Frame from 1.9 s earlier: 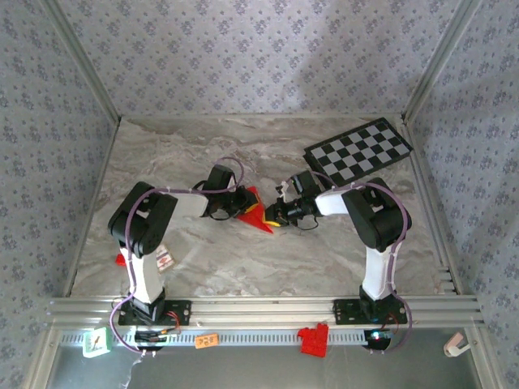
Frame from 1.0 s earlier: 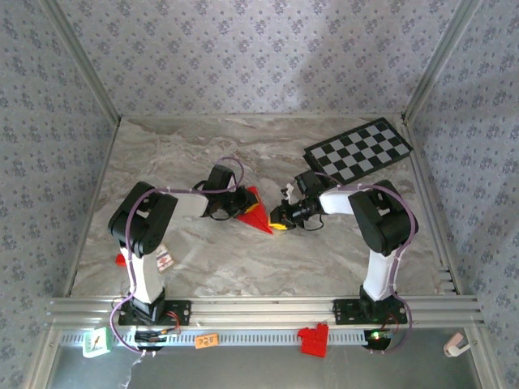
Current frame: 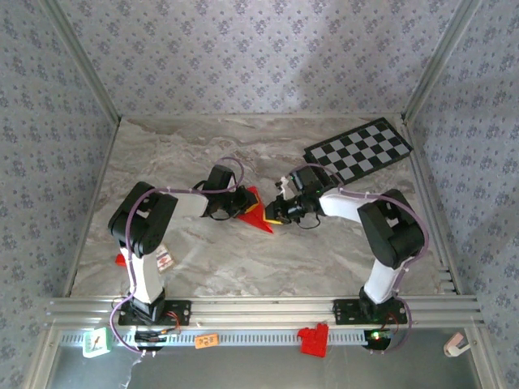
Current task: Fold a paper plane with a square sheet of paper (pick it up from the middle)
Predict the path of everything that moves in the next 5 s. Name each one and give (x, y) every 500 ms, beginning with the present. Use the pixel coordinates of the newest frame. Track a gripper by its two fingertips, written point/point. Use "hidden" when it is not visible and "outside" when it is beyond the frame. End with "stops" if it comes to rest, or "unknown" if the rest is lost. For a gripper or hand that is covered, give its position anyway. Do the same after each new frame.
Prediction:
robot's right gripper: (264, 218)/(267, 219) (262, 224)/(265, 224) (263, 226)/(265, 227) (263, 227)/(266, 228) (265, 228)/(267, 228) (270, 233)/(272, 234) (264, 223)/(266, 224) (264, 225)/(266, 225) (270, 233)/(272, 233) (275, 237)/(277, 237) (264, 225)/(266, 225)

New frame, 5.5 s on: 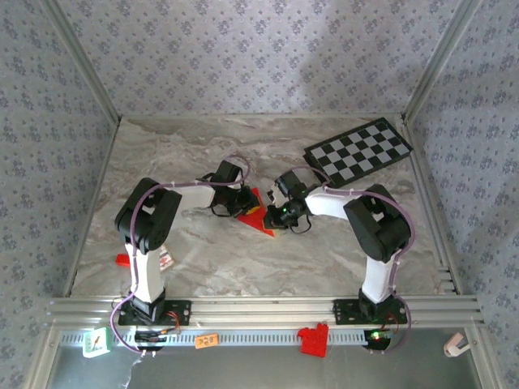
robot's left gripper: (256, 209)/(258, 207) (252, 204)/(255, 202) (243, 196)/(246, 195) (225, 179)/(229, 177) (256, 204)/(258, 203) (263, 212)/(264, 211) (258, 213)/(259, 213) (238, 196)/(240, 195) (222, 180)/(230, 175) (210, 183)/(227, 168) (214, 186)/(229, 168)
robot's right gripper: (266, 228)/(268, 228) (266, 229)/(268, 229) (267, 229)/(268, 229) (267, 229)/(268, 229) (267, 229)/(268, 229) (267, 229)/(268, 229) (267, 229)/(268, 229) (267, 230)/(268, 230) (262, 220)/(267, 221) (263, 201)/(271, 202) (259, 207)/(264, 208)

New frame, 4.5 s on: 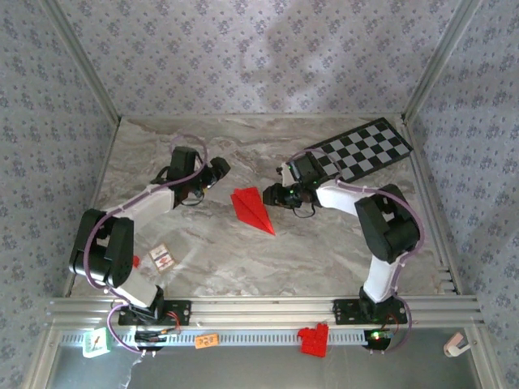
red folded paper: (251, 208) (252, 200) (253, 191) (252, 179) (251, 167) (251, 158) (252, 157) (245, 160) (229, 167) (204, 177) (222, 193)
robot's left gripper: (210, 183)/(227, 168) (214, 186)/(229, 168) (217, 186)/(231, 169) (238, 174)/(247, 162) (252, 167)/(257, 161) (256, 163)/(259, 160) (257, 162)/(258, 161) (252, 166)/(253, 165) (234, 170)/(236, 169) (213, 185)/(215, 186) (219, 198)/(222, 199)
robot's right gripper: (263, 200)/(272, 202) (259, 207)/(264, 207) (260, 195)/(260, 195) (262, 165)/(262, 165) (260, 161)/(260, 161) (260, 157)/(260, 157) (261, 157)/(262, 158) (272, 158)/(274, 162) (291, 164)/(301, 169) (297, 169)/(308, 175) (298, 170)/(309, 176)

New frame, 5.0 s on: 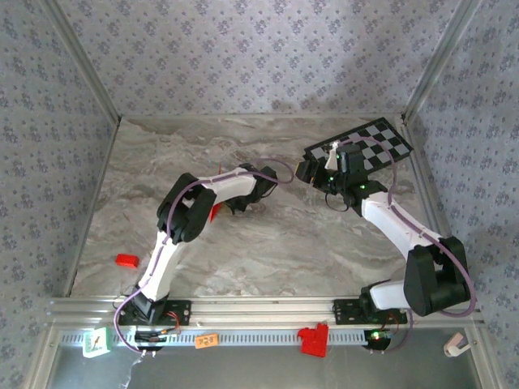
red folded paper: (222, 193) hidden (230, 196) (229, 198) (234, 199) (243, 202) (253, 205) stops
robot's left gripper: (219, 198)/(222, 200) (223, 200)/(230, 203) (250, 212)/(261, 213) (227, 201)/(240, 199) (219, 201)/(230, 197) (236, 201)/(243, 198) (253, 208)/(257, 205) (252, 209)/(256, 205) (246, 215)/(250, 213) stops
robot's right gripper: (298, 170)/(309, 176) (297, 171)/(309, 177) (307, 174)/(319, 183) (304, 175)/(318, 184) (299, 178)/(313, 187) (285, 183)/(294, 189) (267, 200)/(273, 202) (268, 203)/(274, 206) (267, 203)/(274, 206) (271, 196)/(280, 201) (268, 207)/(277, 213)

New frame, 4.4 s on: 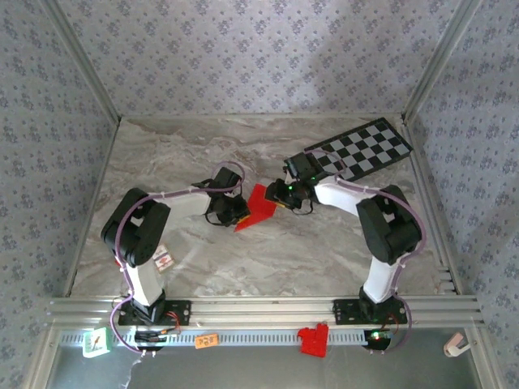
red folded paper: (256, 207) (257, 206) (257, 205) (257, 204) (256, 204) (257, 204) (259, 205) (265, 202) (270, 200) (275, 199) (276, 199)
robot's left gripper: (245, 218)/(247, 216) (245, 218)/(248, 215) (246, 218)/(249, 215) (246, 218)/(249, 215) (245, 218)/(249, 215) (245, 218)/(249, 214) (239, 212)/(250, 207) (249, 205)/(269, 211) (260, 206)/(273, 218) (264, 208)/(273, 217) (266, 209)/(273, 216)
robot's right gripper: (268, 198)/(277, 202) (270, 204)/(278, 211) (265, 212)/(273, 218) (263, 207)/(269, 212) (263, 202)/(267, 206) (264, 208)/(267, 210) (269, 208)/(269, 208) (277, 199)/(277, 199) (281, 201)/(281, 201) stops

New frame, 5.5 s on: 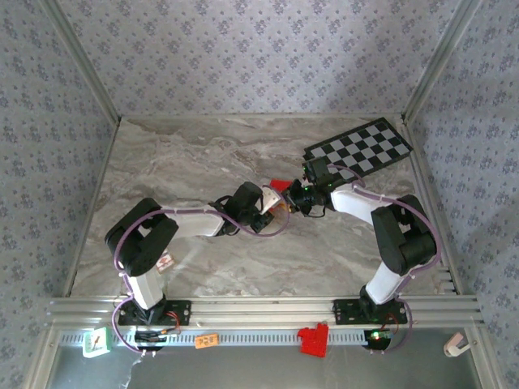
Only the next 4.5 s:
robot's left gripper: (268, 211)/(271, 215) (271, 216)/(271, 216) (271, 211)/(271, 212) (274, 213)/(274, 213) (275, 214)/(275, 213) (278, 211)/(279, 211) (280, 210)/(280, 210) (279, 212)/(279, 212) (279, 212)/(279, 212) (275, 215)/(277, 214)
robot's right gripper: (279, 201)/(282, 204) (280, 199)/(286, 208) (289, 192)/(302, 205) (287, 193)/(301, 204) (286, 200)/(300, 208) (283, 204)/(297, 210) stops

